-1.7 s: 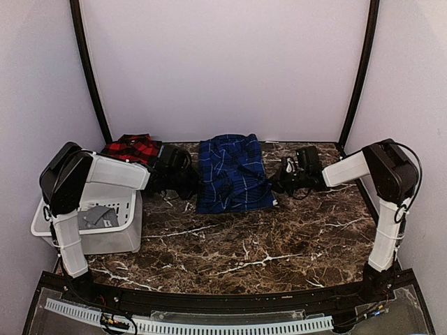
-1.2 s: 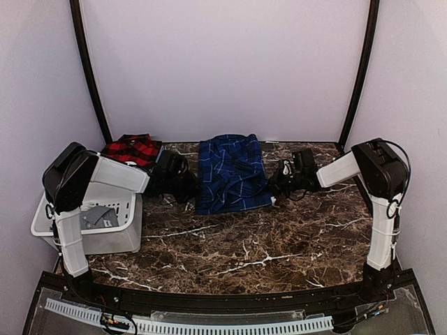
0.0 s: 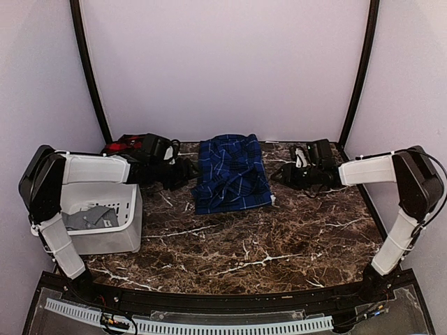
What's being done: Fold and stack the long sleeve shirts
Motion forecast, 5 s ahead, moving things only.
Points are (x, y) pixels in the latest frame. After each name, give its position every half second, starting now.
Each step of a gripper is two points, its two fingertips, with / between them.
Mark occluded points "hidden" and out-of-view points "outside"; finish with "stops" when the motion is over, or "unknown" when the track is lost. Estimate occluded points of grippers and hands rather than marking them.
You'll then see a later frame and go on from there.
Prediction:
blue plaid shirt: (232, 174) (232, 174) (233, 174) (237, 183) (241, 198) stops
robot's left gripper: (189, 183)/(202, 174) (189, 209)/(199, 205) (198, 206)/(205, 204) (208, 216)/(209, 216) (205, 240)/(212, 239) (195, 222)/(204, 220) (194, 223)/(204, 220) (198, 221)/(206, 218) (207, 216)/(207, 216) (211, 208)/(212, 208) (212, 200)/(213, 200)
robot's right gripper: (271, 178)/(279, 182) (267, 195)/(274, 196) (267, 200)/(272, 201) (273, 211)/(273, 211) (282, 233)/(287, 233) (279, 209)/(288, 210) (272, 211)/(281, 211) (272, 209)/(278, 208) (275, 207)/(275, 207) (281, 199)/(281, 199) (279, 195)/(279, 195)

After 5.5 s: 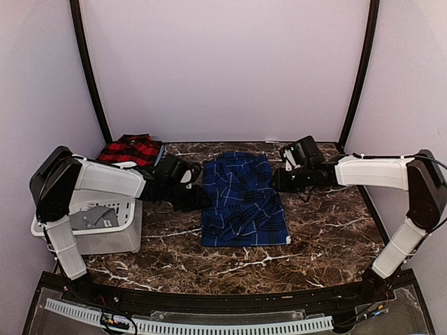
robot's left gripper: (202, 207)/(212, 204) (203, 206)/(214, 204) (211, 239)/(223, 240) (221, 230)/(231, 230) (217, 207)/(218, 207) (216, 192)/(221, 190) (206, 185)/(220, 178) (197, 191)/(206, 186) (200, 198)/(208, 193) (202, 199)/(210, 193) (206, 203)/(211, 200)
robot's right gripper: (270, 185)/(277, 186) (278, 188)/(288, 188) (272, 226)/(279, 225) (266, 227)/(272, 226) (262, 227)/(269, 225) (249, 196)/(258, 194) (248, 184)/(262, 182) (230, 218)/(237, 214) (216, 224)/(225, 220) (229, 187)/(240, 185) (233, 181)/(246, 179)

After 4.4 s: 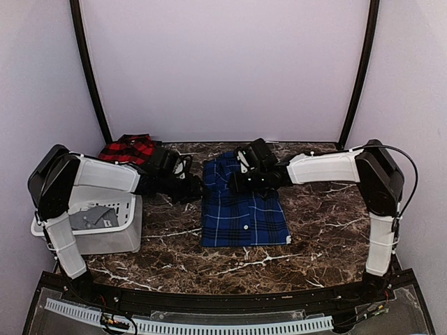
robot's left gripper: (201, 197)/(210, 192) (205, 204)/(211, 200) (209, 200)/(209, 199) (205, 198)/(206, 197) (195, 188)/(205, 184) (234, 188)/(239, 187) (228, 187)/(233, 185) (228, 180)/(235, 178) (218, 166)/(228, 163) (223, 190)/(230, 188) (218, 199)/(225, 198)
robot's right gripper: (228, 187)/(239, 185) (232, 183)/(245, 182) (242, 196)/(256, 194) (237, 200)/(252, 197) (239, 177)/(256, 175) (245, 213)/(260, 210) (238, 206)/(250, 204) (235, 216)/(250, 213) (255, 187)/(264, 186) (261, 199)/(268, 198) (266, 201)/(272, 201)

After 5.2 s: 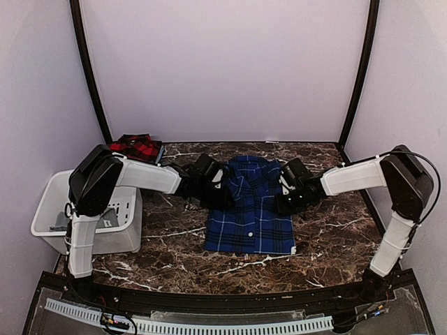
blue plaid shirt: (251, 207) (253, 209) (253, 209) (253, 209) (253, 209) (253, 208) (253, 201) (253, 187) (253, 174) (254, 190) (255, 209)
white laundry basket: (89, 209) (89, 209) (89, 209) (89, 209) (89, 209) (89, 209) (90, 207) (93, 203) (96, 199) stops
robot's left gripper: (227, 206)/(234, 205) (221, 192)/(233, 190) (205, 244)/(215, 243) (205, 250)/(212, 248) (207, 251)/(212, 250) (210, 251)/(211, 251) (214, 240)/(214, 240) (225, 166)/(225, 166) (226, 167)/(226, 167) (227, 198)/(228, 197) (216, 207)/(216, 207)
robot's right gripper: (276, 210)/(282, 209) (281, 205)/(292, 206) (289, 239)/(299, 239) (293, 252)/(302, 253) (292, 254)/(298, 255) (294, 255)/(294, 255) (295, 226)/(295, 226) (286, 160)/(286, 160) (273, 164)/(273, 164) (281, 194)/(281, 194) (292, 201)/(292, 201)

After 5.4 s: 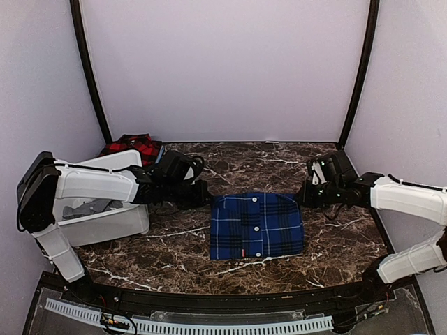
blue plaid shirt: (256, 225) (253, 220) (253, 219) (254, 216) (255, 214) stops
robot's left gripper: (211, 199)/(212, 199) (205, 182)/(217, 177) (220, 182)/(227, 181) (239, 201)/(242, 200) (230, 194)/(233, 193) (217, 188)/(223, 187) (220, 180)/(231, 177) (212, 213)/(225, 209) (209, 216)/(221, 210) (214, 222)/(223, 218) (222, 220)/(223, 220)
robot's right gripper: (295, 198)/(295, 198) (288, 186)/(297, 189) (269, 188)/(277, 188) (265, 199)/(269, 199) (272, 191)/(278, 193) (279, 188)/(285, 190) (279, 188)/(287, 189) (282, 222)/(290, 223) (289, 227)/(297, 227) (290, 215)/(299, 215) (288, 210)/(298, 211)

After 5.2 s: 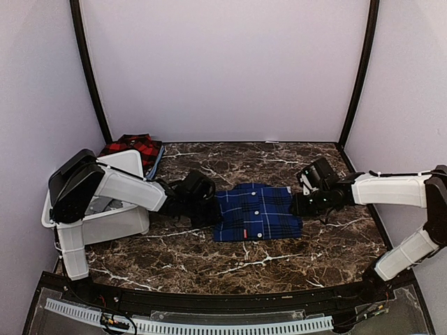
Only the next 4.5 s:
blue plaid shirt: (257, 214) (253, 212) (247, 212) (238, 196) (237, 172) (241, 179) (249, 197) (249, 203) stops
robot's left gripper: (221, 220)/(222, 219) (218, 207)/(219, 207) (215, 199)/(216, 198) (223, 170)/(224, 170) (248, 164)/(249, 164) (254, 171)/(255, 171) (285, 204)/(298, 202) (242, 176)/(257, 172) (214, 174)/(230, 171) (213, 190)/(229, 189)
robot's right gripper: (290, 210)/(299, 210) (289, 211)/(295, 210) (279, 216)/(282, 216) (259, 217)/(261, 217) (226, 203)/(229, 205) (253, 192)/(259, 197) (293, 181)/(308, 189) (291, 203)/(307, 210) (285, 210)/(297, 215) (282, 208)/(289, 211)

